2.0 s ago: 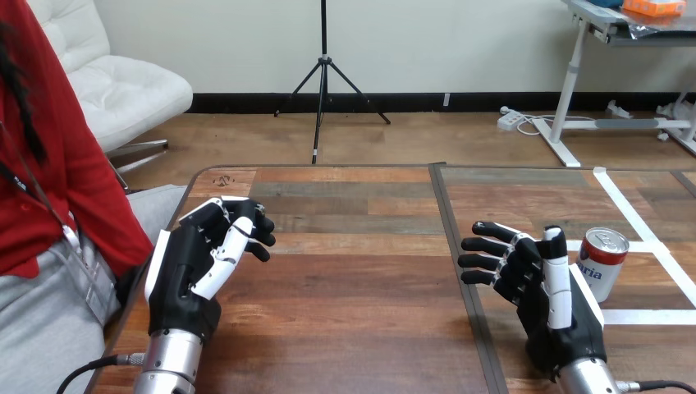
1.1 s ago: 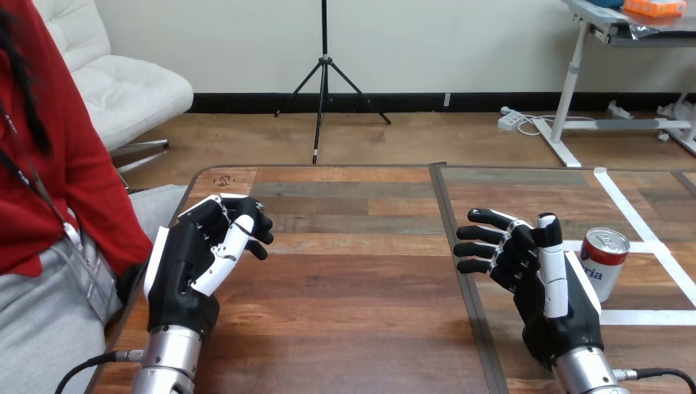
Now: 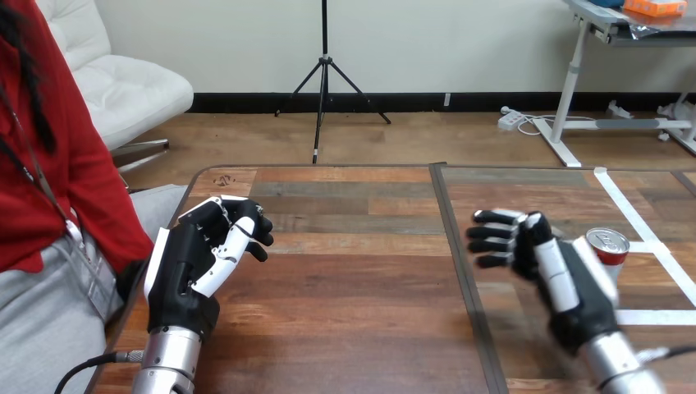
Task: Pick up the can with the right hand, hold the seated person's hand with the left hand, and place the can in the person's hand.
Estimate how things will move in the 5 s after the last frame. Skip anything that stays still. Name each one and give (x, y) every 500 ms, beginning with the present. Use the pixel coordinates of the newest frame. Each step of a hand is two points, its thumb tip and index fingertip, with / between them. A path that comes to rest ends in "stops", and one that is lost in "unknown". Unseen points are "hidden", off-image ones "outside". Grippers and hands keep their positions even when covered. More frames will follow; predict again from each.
right robot hand: (532, 214)/(473, 216) (538, 188)/(509, 182) (548, 162)/(543, 150) (569, 135)/(568, 125) (589, 109)/(593, 100) (590, 130)/(606, 113) (577, 185)/(610, 156) (571, 213)/(613, 183) (569, 226)/(615, 201) (565, 237)/(610, 213) (555, 250)/(600, 222)
person's hand: outside outside (67, 303)/(74, 322) (122, 290)/(130, 306) (177, 277)/(185, 290) (196, 272)/(204, 285) stops

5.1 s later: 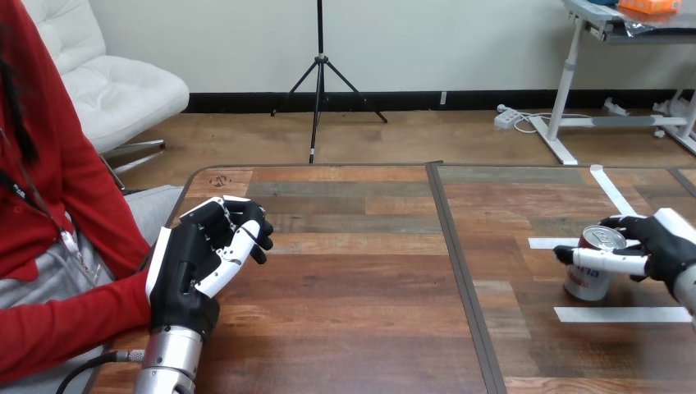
red and white can: (596, 263) (596, 263) (592, 263) (591, 263) (590, 263) (593, 264) (592, 263) (589, 266) (586, 268) stops
left robot hand: (256, 209)/(266, 211) (256, 209)/(266, 211) (257, 208)/(266, 211) (257, 208)/(267, 211) (257, 208)/(268, 211) (257, 208)/(268, 211) (258, 208)/(268, 211) (260, 210)/(269, 213) (265, 213)/(272, 213) (282, 229)/(282, 206) (297, 268)/(280, 201)
right robot hand: (554, 251)/(598, 223) (547, 263)/(595, 226) (545, 269)/(593, 228) (553, 278)/(592, 228) (563, 271)/(587, 226) (562, 263)/(586, 230) (559, 260)/(583, 230) (556, 263)/(580, 231) (553, 266)/(577, 232) stops
person's hand: (198, 272)/(204, 285) (198, 272)/(204, 285) (198, 272)/(204, 285) (198, 272)/(204, 285) (198, 272)/(204, 285) (198, 272)/(204, 285) (198, 272)/(204, 285) (199, 271)/(205, 285) (202, 268)/(207, 283) (214, 259)/(216, 276) (231, 248)/(234, 266)

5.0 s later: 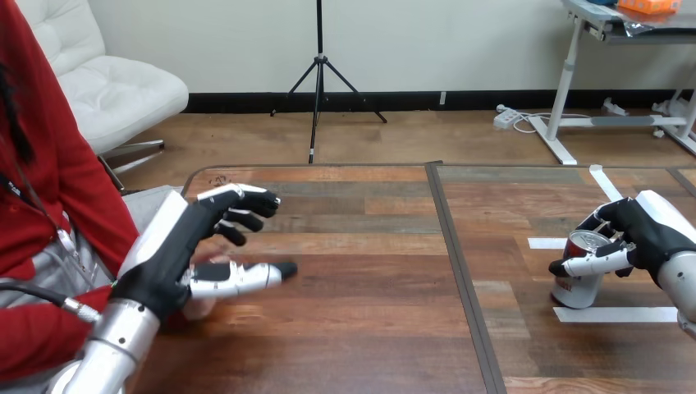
red and white can: (582, 269) (576, 267) (566, 256) (561, 240) (562, 237) (564, 237) stops
left robot hand: (297, 268)/(280, 201) (289, 297)/(271, 205) (269, 293)/(256, 196) (254, 290)/(242, 192) (247, 306)/(240, 208) (242, 321)/(239, 226) (237, 333)/(238, 242) (230, 338)/(232, 249) (224, 338)/(227, 250) (221, 338)/(226, 250) (217, 338)/(224, 251)
right robot hand: (548, 267)/(572, 233) (543, 266)/(566, 231) (535, 257)/(557, 217) (529, 242)/(550, 203) (530, 239)/(550, 201) (532, 239)/(552, 201) stops
person's hand: (231, 248)/(234, 266) (266, 260)/(260, 279) (284, 266)/(277, 288) (286, 264)/(280, 286) (287, 264)/(282, 285) (289, 266)/(283, 287) (291, 270)/(284, 290) (298, 276)/(288, 294) (304, 282)/(292, 297) (308, 285)/(295, 299) (312, 288)/(298, 301)

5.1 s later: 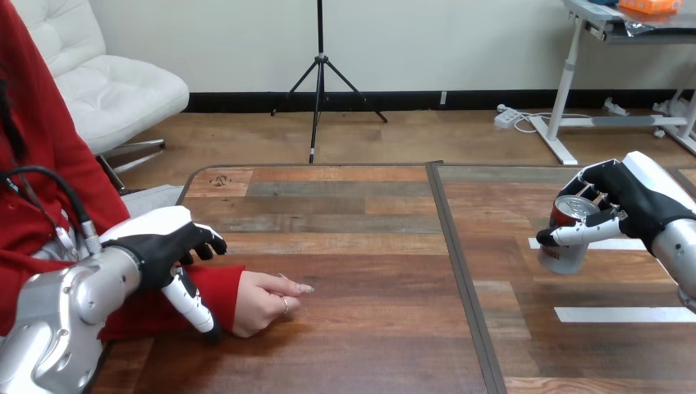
left robot hand: (216, 338)/(224, 251) (216, 343)/(227, 257) (216, 347)/(231, 262) (215, 352)/(233, 264) (213, 345)/(231, 263) (215, 336)/(229, 260) (216, 331)/(226, 259) (218, 330)/(222, 258) (219, 329)/(222, 259) (219, 327)/(221, 259) (219, 324)/(220, 259)
person's hand: (313, 288)/(299, 301) (315, 290)/(301, 303) (316, 292)/(302, 304) (318, 293)/(304, 305) (320, 294)/(307, 306) (320, 290)/(307, 302) (320, 285)/(308, 297) (321, 281)/(309, 293) (320, 279)/(308, 292) (317, 274)/(306, 288) (314, 269)/(304, 283)

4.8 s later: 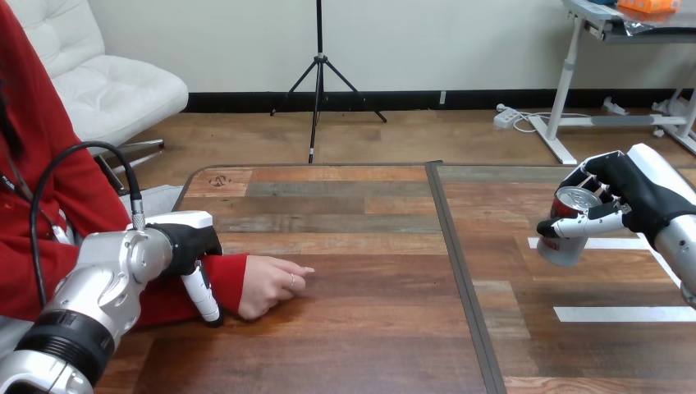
left robot hand: (219, 324)/(220, 259) (220, 322)/(221, 258) (221, 320)/(220, 258) (219, 320)/(217, 261) (217, 323)/(214, 261) (216, 316)/(211, 253) (216, 307)/(209, 243) (218, 301)/(211, 235) (222, 298)/(214, 232) (225, 298)/(217, 231) (232, 299)/(224, 232)
person's hand: (314, 270)/(304, 284) (313, 268)/(304, 282) (312, 266)/(304, 280) (309, 266)/(302, 280) (305, 264)/(300, 279) (302, 255)/(298, 270) (299, 245)/(297, 259) (299, 238)/(302, 251) (301, 235)/(312, 251) (303, 234)/(324, 252) (309, 236)/(334, 254)

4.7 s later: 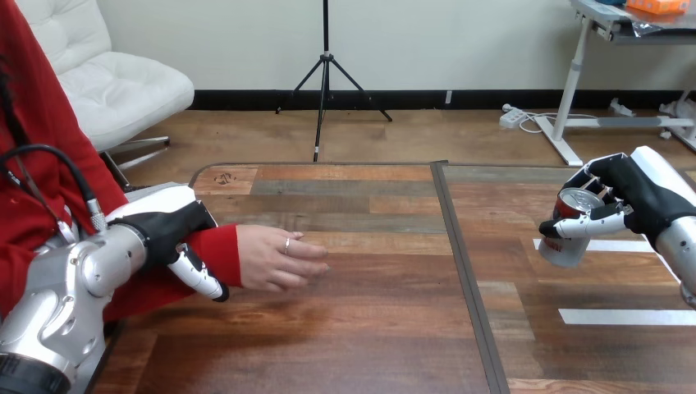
red and white can: (572, 227) (555, 232) (538, 236) (511, 244) (488, 251) (476, 250) (468, 249) (464, 248) (461, 243) (457, 231) (451, 215)
left robot hand: (226, 298)/(217, 231) (237, 300)/(228, 233) (247, 301)/(238, 236) (257, 304)/(246, 237) (262, 305)/(251, 238) (265, 306)/(256, 239) (270, 306)/(259, 240) (275, 305)/(264, 240) (281, 303)/(270, 237) (287, 301)/(275, 236) (291, 301)/(279, 236)
right robot hand: (539, 229)/(561, 192) (523, 233)/(545, 196) (507, 237)/(529, 200) (482, 244)/(502, 207) (460, 250)/(481, 212) (448, 251)/(465, 214) (439, 250)/(457, 212) (435, 249)/(453, 211) (433, 245)/(450, 207) (428, 233)/(446, 195) (422, 218)/(439, 179)
person's hand: (303, 234)/(328, 253) (313, 238)/(338, 255) (323, 242)/(347, 257) (331, 244)/(355, 259) (336, 244)/(361, 260) (339, 245)/(364, 260) (344, 244)/(369, 261) (349, 241)/(374, 261) (353, 238)/(379, 259) (357, 233)/(385, 256) (359, 229)/(390, 255)

